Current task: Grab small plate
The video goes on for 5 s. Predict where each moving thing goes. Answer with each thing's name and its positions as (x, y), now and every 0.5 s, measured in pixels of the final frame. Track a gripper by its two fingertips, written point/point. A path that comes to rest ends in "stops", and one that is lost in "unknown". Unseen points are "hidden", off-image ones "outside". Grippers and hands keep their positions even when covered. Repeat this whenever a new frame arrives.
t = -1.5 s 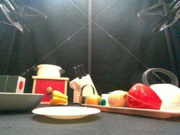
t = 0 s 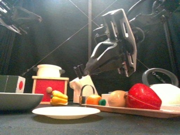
left gripper: (41, 18)/(41, 21) (39, 18)/(38, 20) (37, 17)/(36, 20) (33, 16)/(32, 19) (32, 17)/(32, 20) (32, 18)/(31, 20) stops
right gripper: (84, 71)/(85, 74) (85, 60)/(86, 64) (85, 49)/(87, 53) (85, 39)/(88, 45) (107, 48)/(112, 52) (111, 58)/(116, 61) (109, 67)/(114, 69) (103, 76)/(110, 81) (96, 86)/(108, 96) (90, 98)/(115, 115) (75, 102)/(99, 118)

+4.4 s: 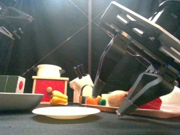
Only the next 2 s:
small white plate: (66, 112) (66, 112) (59, 111) (51, 109) (57, 104)
grey bowl: (16, 101) (16, 101) (16, 101) (15, 101) (13, 101)
right gripper: (94, 97)/(119, 115) (76, 101)/(102, 118) (71, 104)/(89, 116) (66, 106)/(77, 114) (73, 97)/(78, 100)

